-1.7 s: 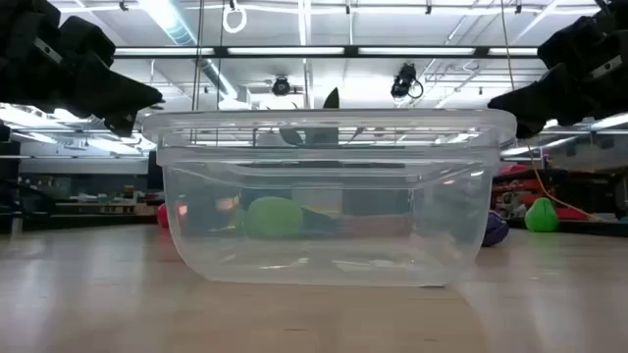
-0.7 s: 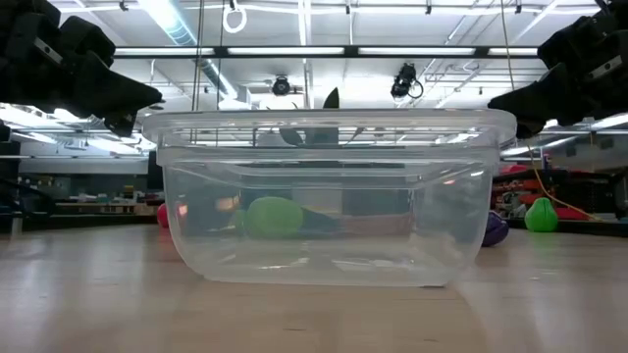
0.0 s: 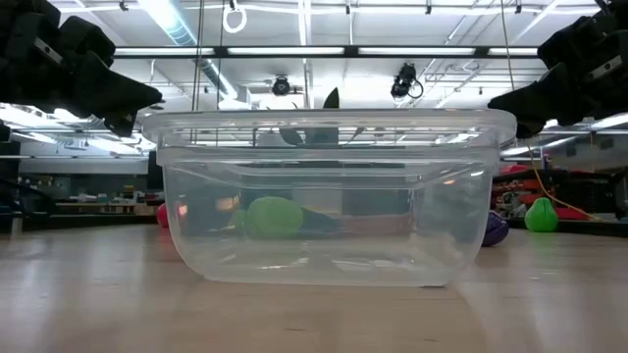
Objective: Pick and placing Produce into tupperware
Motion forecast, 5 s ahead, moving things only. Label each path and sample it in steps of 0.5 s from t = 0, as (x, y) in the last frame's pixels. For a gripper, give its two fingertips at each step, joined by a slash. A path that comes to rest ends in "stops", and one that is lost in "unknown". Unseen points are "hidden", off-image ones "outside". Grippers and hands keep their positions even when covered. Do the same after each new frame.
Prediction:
robot's left gripper: (160, 99)/(158, 96) (160, 99)/(157, 96) (160, 99)/(158, 96) (160, 98)/(158, 96) (160, 99)/(158, 96) (160, 99)/(158, 97) (161, 101)/(160, 100) (162, 100)/(162, 100) (170, 74)/(169, 73) (168, 39)/(168, 37) (157, 16)/(156, 15)
robot's right gripper: (490, 107)/(490, 107) (490, 106)/(490, 106) (490, 107)/(490, 107) (490, 106)/(490, 106) (490, 107)/(490, 107) (490, 107)/(490, 107) (490, 106)/(490, 106) (488, 108)/(488, 108) (473, 82)/(473, 82) (487, 30)/(487, 30) outside

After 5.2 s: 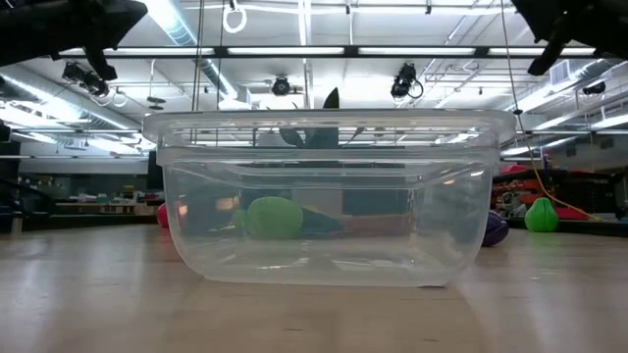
robot's left gripper: (148, 8)/(147, 6) (151, 14)/(151, 11) (164, 7)/(165, 5) (175, 19)/(177, 18) (184, 64)/(187, 63) (191, 100)/(194, 99) (200, 99)/(202, 98) (190, 104)/(192, 103) (185, 116)/(189, 115) (182, 130)/(192, 127) (173, 131)/(186, 129)
robot's right gripper: outside outside outside outside (502, 24)/(507, 26) (497, 53)/(503, 54) (493, 71)/(499, 71) (495, 88)/(500, 86) (494, 103)/(501, 102) (490, 123)/(512, 119) (508, 165)/(535, 158)

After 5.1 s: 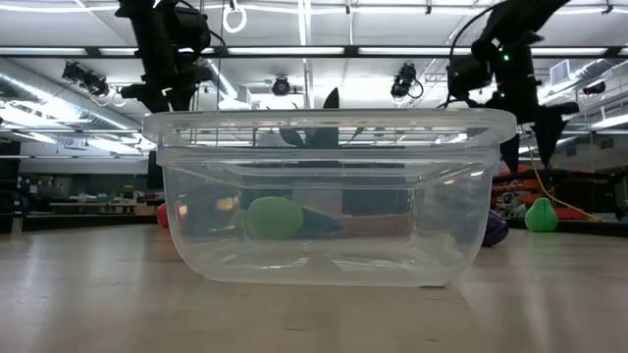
green pear: (542, 216) (542, 216) (542, 216) (542, 216) (539, 216) (532, 214) (521, 203) (491, 178) (511, 153) (543, 128) (535, 75)
robot's right gripper: (514, 173)/(542, 166) (527, 199)/(561, 190) (521, 209)/(556, 201) (519, 224)/(553, 216) (516, 232)/(549, 225) (520, 230)/(541, 225) (508, 216)/(529, 214) (472, 184)/(491, 189) (459, 156)/(476, 169) (519, 130)/(523, 152) (552, 62)/(542, 104)

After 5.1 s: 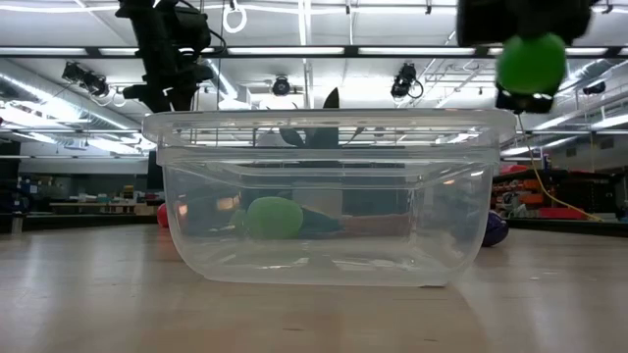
green pear: (531, 63) (400, 23) (324, 2) (298, 26) (286, 79) (282, 112) (276, 160) (277, 191) (281, 205) (283, 211) (286, 212)
robot's left gripper: (174, 131)/(187, 128) (172, 131)/(185, 129) (165, 132)/(177, 130) stops
robot's right gripper: (522, 44)/(514, 87) (390, 2)/(385, 40) outside outside/(286, 17) (266, 114)/(280, 122) (261, 131)/(273, 138) (250, 184)/(264, 185) (257, 222)/(270, 217) (263, 222)/(278, 216) (275, 219)/(288, 213) (301, 129)/(311, 138)

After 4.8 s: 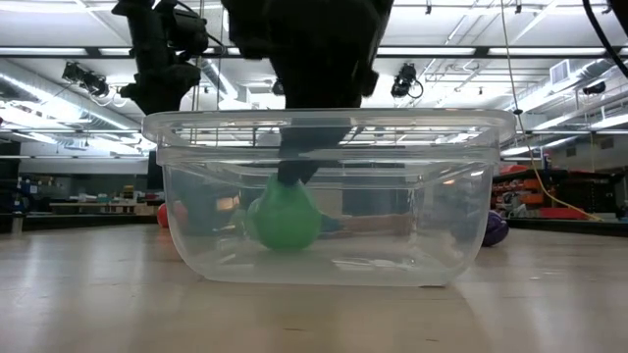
purple eggplant: (482, 228) (482, 228) (482, 228) (482, 228) (482, 228) (482, 228) (482, 228) (482, 228) (485, 228) (479, 222) (456, 205)
robot's right gripper: (283, 178)/(295, 180) (355, 76)/(364, 86) (420, 119)/(444, 116) (461, 174)/(505, 176) (439, 194)/(500, 202) (449, 217)/(509, 226) (452, 219)/(510, 227) (445, 228)/(500, 236) (462, 244)/(499, 248) (465, 242)/(482, 245) (437, 209)/(453, 212)

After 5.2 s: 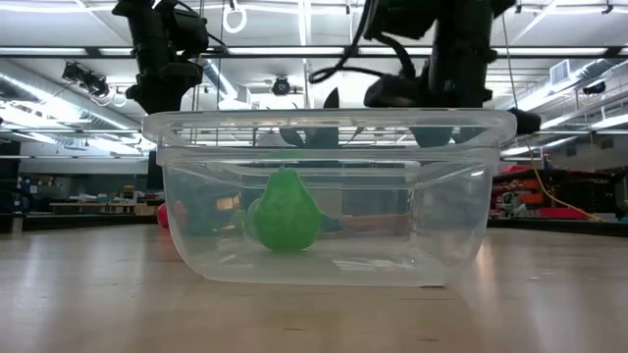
purple eggplant: (447, 198) (411, 149) (375, 100) (339, 51) (334, 84) (361, 114) (357, 150) (360, 162) (362, 174) (364, 186) (365, 196)
robot's right gripper: (431, 188)/(447, 191) (368, 109)/(383, 116) (334, 23)/(350, 40) (307, 65)/(328, 83) (325, 84)/(343, 95) (342, 132)/(360, 139) (345, 162)/(362, 166) (351, 175)/(368, 178) (340, 180)/(357, 183) (338, 180)/(355, 183) (346, 212)/(364, 215)

